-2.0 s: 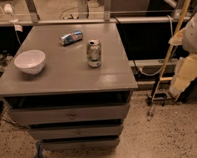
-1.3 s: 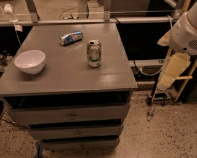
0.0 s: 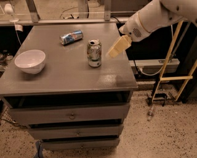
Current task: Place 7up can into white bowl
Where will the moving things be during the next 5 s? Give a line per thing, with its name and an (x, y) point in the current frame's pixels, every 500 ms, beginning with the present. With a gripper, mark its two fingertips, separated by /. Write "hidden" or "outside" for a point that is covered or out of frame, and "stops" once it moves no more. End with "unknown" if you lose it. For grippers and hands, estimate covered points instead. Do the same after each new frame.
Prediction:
7up can: (94, 53) (94, 53) (94, 53) (94, 53) (94, 53) (94, 53) (97, 47) (96, 46) (90, 43) (66, 37) (45, 33)
robot gripper: (107, 57)/(119, 30) (100, 57)/(112, 32) (93, 57)/(105, 33) (86, 57)/(99, 34) (85, 55)/(93, 38) (85, 53)/(89, 43) (88, 46)/(91, 36) (87, 45)/(90, 35) (82, 42)/(85, 31) (58, 37)/(60, 25) (36, 33)/(36, 19)

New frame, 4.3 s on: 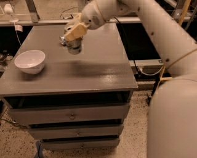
7up can: (73, 39) (52, 34) (40, 36) (33, 40) (29, 43) (26, 45) (23, 45) (23, 46) (26, 48) (26, 50) (25, 51)
robot gripper: (65, 38)/(67, 27) (43, 34)/(44, 21) (30, 36)/(30, 22) (20, 40)/(21, 27) (14, 42)/(17, 30) (10, 42)/(14, 31) (6, 42)/(11, 31) (7, 43)/(11, 33) (11, 45)/(14, 35) (12, 47)/(15, 37) (10, 49)/(14, 38)

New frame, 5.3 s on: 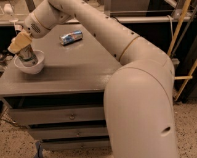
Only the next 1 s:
7up can: (25, 52) (27, 55) (28, 56)
robot gripper: (10, 50)/(14, 39) (9, 55)/(20, 34) (17, 55)/(28, 35)

